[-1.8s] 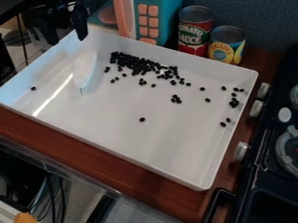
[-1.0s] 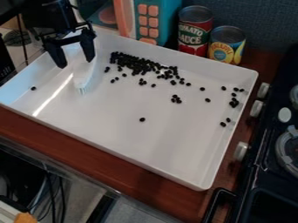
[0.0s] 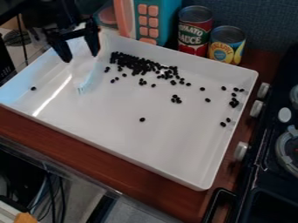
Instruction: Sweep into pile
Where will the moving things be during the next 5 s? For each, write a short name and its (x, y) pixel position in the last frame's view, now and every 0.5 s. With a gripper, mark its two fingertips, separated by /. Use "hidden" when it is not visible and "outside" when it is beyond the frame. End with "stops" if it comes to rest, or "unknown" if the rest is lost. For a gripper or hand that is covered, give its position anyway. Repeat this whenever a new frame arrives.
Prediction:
white scrub brush: (84, 71) (85, 71) (84, 71) (84, 71) (84, 71) (85, 71) (85, 71) (84, 71) (83, 70) (82, 68) (88, 65)
black robot gripper: (68, 61)/(95, 55) (67, 58)/(98, 59) (64, 57)/(96, 61) (64, 57)/(96, 61) (64, 57)/(96, 61) (62, 53)/(94, 56) (62, 55)/(94, 57) (65, 64)/(97, 64) (71, 68)/(96, 67) (70, 65)/(95, 65) (76, 61)/(100, 62)

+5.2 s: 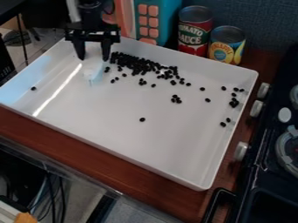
white scrub brush: (93, 63) (105, 61) (115, 62) (124, 64) (134, 66) (150, 71) (172, 78) (190, 83) (213, 87) (230, 86) (214, 61)
black beans: (151, 71) (152, 71) (156, 73) (161, 75) (166, 77) (179, 81) (197, 87) (213, 92) (227, 96) (238, 100) (235, 99)
white plastic tray: (134, 103) (134, 103) (134, 103) (135, 103) (135, 103) (137, 104) (139, 104) (141, 105) stops
black robot gripper: (81, 59)/(105, 61) (93, 57)/(117, 58) (103, 58)/(127, 59) (112, 61)/(137, 62) (122, 63)/(147, 65) (139, 68)/(164, 70) (160, 74)/(187, 77) (177, 79)/(204, 82) (199, 83)/(227, 86) (215, 82)/(245, 84) (198, 54)/(230, 56)

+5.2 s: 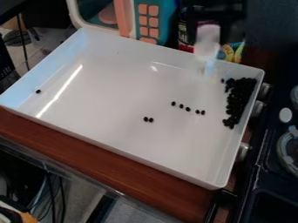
white scrub brush: (207, 50) (167, 78) (126, 106) (137, 113) (159, 113) (182, 114) (196, 109) (197, 108) (202, 103) (213, 95) (213, 92)
black robot gripper: (192, 43)/(223, 45) (152, 72)/(182, 73) (112, 101)/(141, 101) (122, 108)/(150, 108) (144, 109)/(173, 108) (166, 110)/(195, 107) (180, 106)/(209, 102) (182, 105)/(209, 102) (187, 101)/(214, 97) (198, 93)/(224, 89) (198, 91)/(225, 85)

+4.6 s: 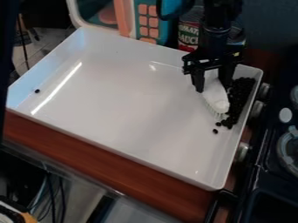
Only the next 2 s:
white scrub brush: (215, 94) (213, 92) (173, 69) (132, 61) (110, 70)
black robot gripper: (200, 92)/(226, 88) (197, 91)/(225, 85) (157, 68)/(186, 62) (119, 59)/(146, 56) (98, 67)/(123, 66)

